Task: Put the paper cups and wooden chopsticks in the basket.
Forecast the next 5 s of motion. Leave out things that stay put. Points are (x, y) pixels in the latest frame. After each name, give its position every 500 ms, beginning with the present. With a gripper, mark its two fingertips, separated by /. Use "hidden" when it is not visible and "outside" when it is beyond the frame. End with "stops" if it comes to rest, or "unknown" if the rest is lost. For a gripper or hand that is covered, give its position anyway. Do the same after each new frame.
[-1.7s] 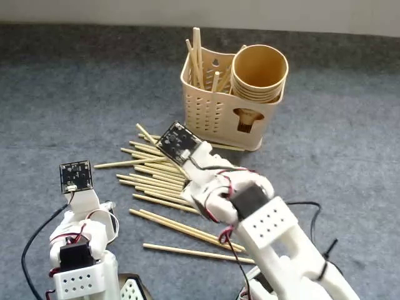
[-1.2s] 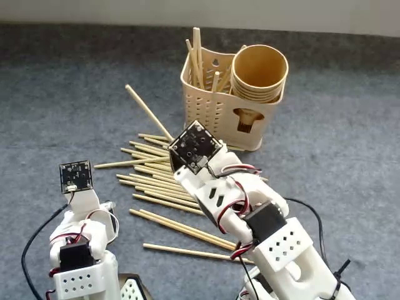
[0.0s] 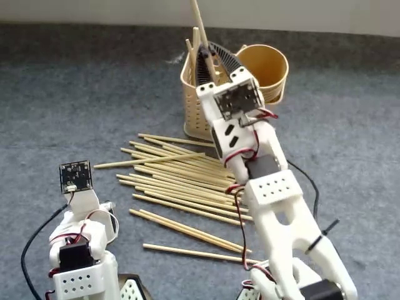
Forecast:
wooden chopstick: (205, 43) (211, 63) (216, 83) (222, 103) stops
wooden chopstick: (196, 231) (196, 231) (196, 231) (196, 231) (196, 231) (195, 230) (194, 224) (193, 218) (189, 197) (189, 172) (199, 113)
right gripper: (202, 47)/(210, 44) (195, 80)/(203, 77) (189, 114)/(197, 111) (182, 148)/(190, 144) (184, 190)/(192, 183) (186, 224)/(194, 214) (187, 221)/(193, 214) (188, 219)/(191, 214) (187, 200)/(191, 195) (186, 173)/(192, 169) (193, 107)/(202, 103)

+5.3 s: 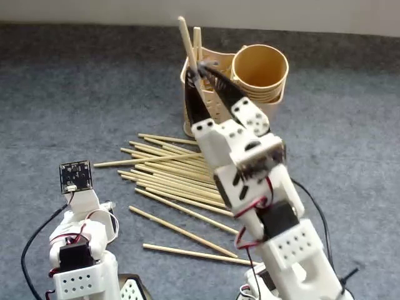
wooden chopstick: (197, 76) (201, 49) (205, 68) (205, 86) stops
right gripper: (190, 69)/(199, 65) (196, 45)/(204, 42) (200, 42)/(213, 36) (191, 76)/(199, 71) (188, 132)/(194, 127) (179, 200)/(186, 193) (178, 230)/(185, 220) (180, 232)/(185, 224) (181, 225)/(187, 216) (179, 227)/(187, 216) (179, 229)/(187, 219)

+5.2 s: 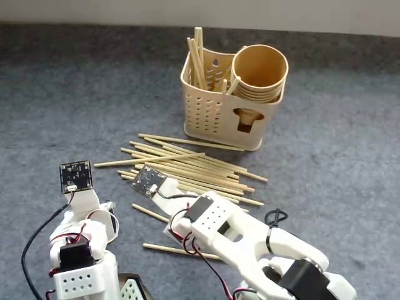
wooden chopstick: (186, 229) (186, 227) (183, 210) (188, 188) (198, 142) (209, 85) (214, 46) (212, 67) (212, 103) stops
right gripper: (179, 230)/(187, 219) (181, 227)/(184, 223) (183, 214)/(186, 209) (186, 190)/(191, 186) (194, 137)/(202, 133) (204, 78)/(214, 76) (209, 44)/(219, 42) (203, 55)/(214, 49) (187, 97)/(201, 88) (167, 166)/(176, 158) (162, 220)/(168, 210)

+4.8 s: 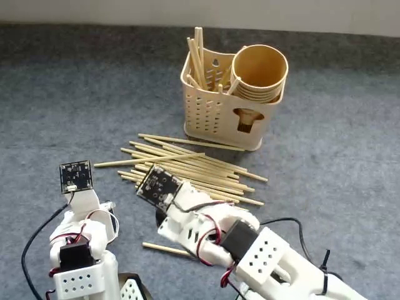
wooden chopstick: (202, 257) (202, 257) (202, 257) (202, 258) (202, 259) hidden hidden (209, 263) hidden (203, 182) (208, 141)
right gripper: (159, 211)/(166, 201) (166, 233)/(172, 223) (171, 251)/(176, 240) (173, 254)/(178, 243) (182, 258)/(186, 249) (188, 258)/(191, 252) (188, 259)/(191, 253) (187, 260)/(189, 254) (188, 245)/(192, 240) (187, 193)/(192, 189) (190, 114)/(199, 110)

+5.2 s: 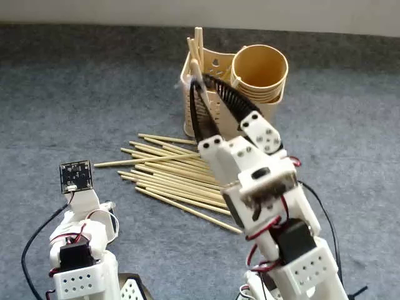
wooden chopstick: (211, 114) (208, 42) (214, 103) hidden (214, 103) stops
wooden chopstick: (189, 209) (189, 209) (189, 209) (189, 209) (189, 209) (189, 209) (189, 209) (187, 211) (186, 202) (185, 184) (184, 169)
wooden chopstick: (202, 204) (202, 204) (202, 204) (202, 204) (202, 204) (202, 204) (202, 204) (198, 204) (194, 199) (199, 206) (199, 206)
right gripper: (194, 80)/(204, 76) (199, 24)/(208, 22) (202, 61)/(224, 51) (197, 110)/(217, 104) (179, 178)/(193, 167) (177, 208)/(187, 196) (178, 211)/(188, 198) (179, 210)/(184, 203) (180, 200)/(184, 196) (178, 177)/(184, 174) (177, 162)/(185, 159)

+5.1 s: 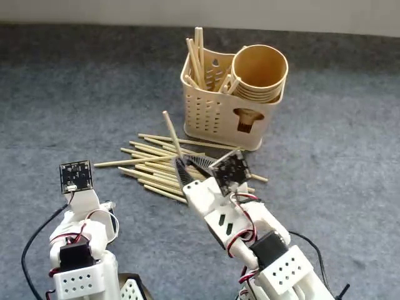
wooden chopstick: (184, 166) (204, 119) (209, 53) (210, 23) (205, 78) stops
right gripper: (177, 159)/(185, 156) (199, 115)/(208, 112) (203, 54)/(217, 52) (214, 2)/(225, 1) (217, 14)/(239, 7) (196, 86)/(214, 79) (176, 158)/(189, 150) (177, 206)/(187, 196) (181, 209)/(188, 198) (181, 207)/(187, 198) (180, 202)/(185, 196)

